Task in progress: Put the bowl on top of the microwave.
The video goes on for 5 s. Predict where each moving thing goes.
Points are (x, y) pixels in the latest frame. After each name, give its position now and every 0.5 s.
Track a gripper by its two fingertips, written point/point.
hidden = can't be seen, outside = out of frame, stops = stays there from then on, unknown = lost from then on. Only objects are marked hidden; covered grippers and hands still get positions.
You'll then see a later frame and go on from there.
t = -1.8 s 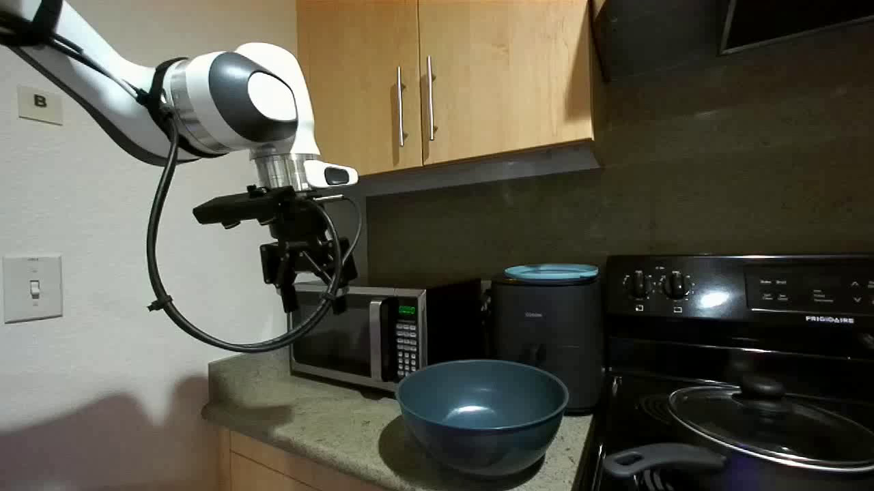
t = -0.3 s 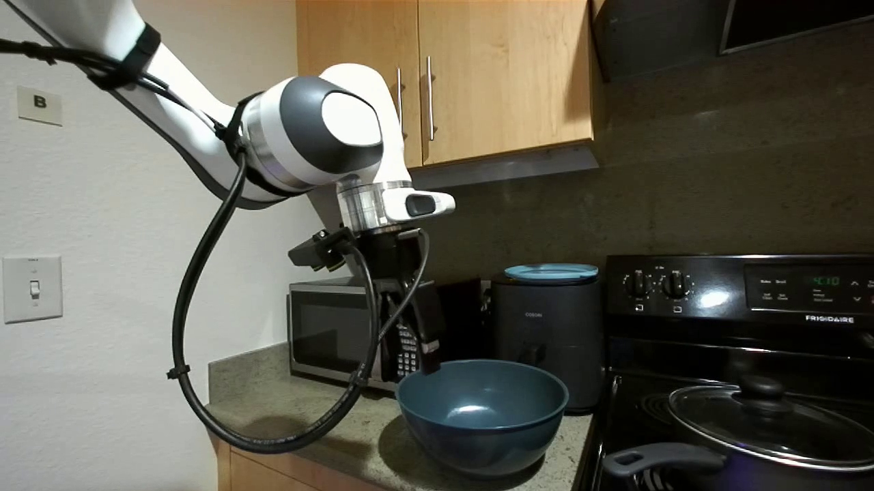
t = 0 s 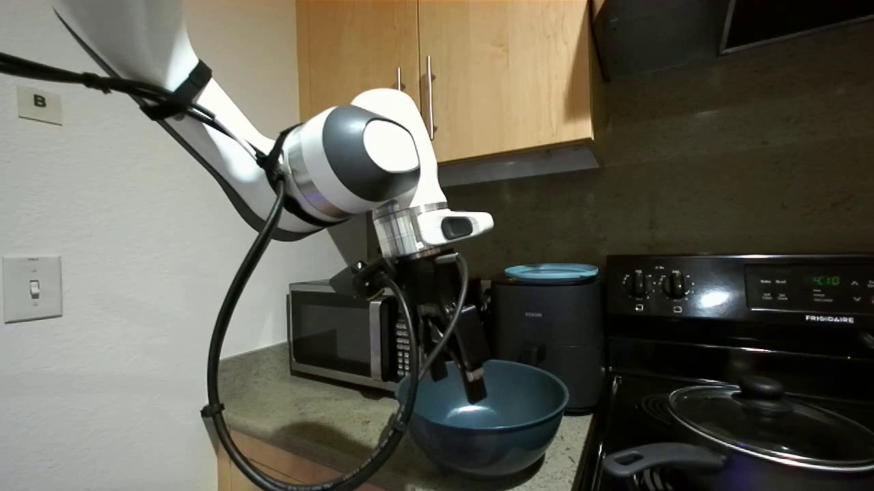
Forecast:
gripper: (476, 399)/(442, 379) (486, 418)/(450, 395) (496, 423)/(468, 398) (521, 443)/(496, 416) (521, 454)/(507, 431) (518, 443)/(514, 435) (510, 423)/(509, 420) (522, 440)/(515, 428) (539, 475)/(522, 447) (541, 471)/(533, 457) (538, 460)/(536, 456)

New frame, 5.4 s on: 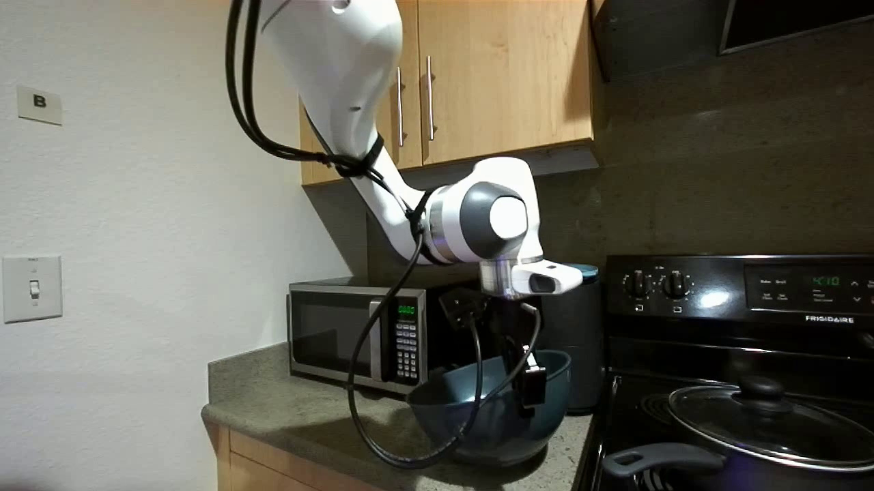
dark blue bowl: (492, 406) (467, 331) (456, 304) (441, 278) (416, 256) (377, 285) (321, 285) (313, 256) (305, 228) (330, 215) (343, 217)
gripper: (529, 422)/(526, 418) (490, 334)/(488, 330) (479, 322)/(476, 319) (468, 271)/(465, 269) (438, 257)/(435, 255) (414, 279)/(411, 278) (361, 264)/(358, 263) (345, 199)/(342, 198) (339, 211)/(336, 210) (360, 210)/(358, 207) (365, 212)/(363, 210)

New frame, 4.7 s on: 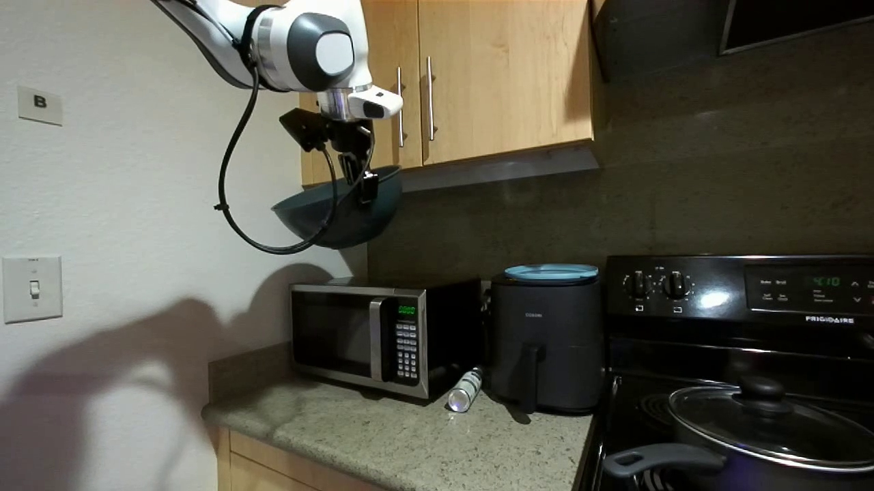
dark blue bowl: (340, 210) (345, 220) (359, 231) (358, 227) (355, 252) (358, 260) (364, 259) (367, 259) stops
gripper: (365, 210)/(363, 208) (369, 220)/(367, 218) (383, 236)/(381, 234) (373, 236)/(372, 233) (375, 264)/(374, 262) (381, 262)/(380, 260) (385, 259)/(384, 256) (395, 259)/(394, 257) (403, 258)/(398, 250) (404, 247)/(393, 232) (410, 209)/(396, 196)

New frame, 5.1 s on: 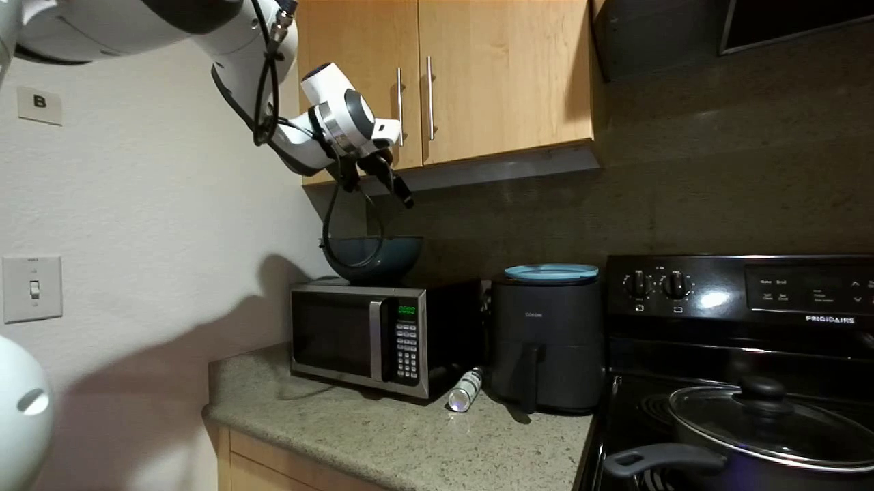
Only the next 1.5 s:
gripper: (410, 205)/(396, 192) (412, 196)/(402, 190) (397, 153)/(395, 153) (396, 154)/(394, 154)

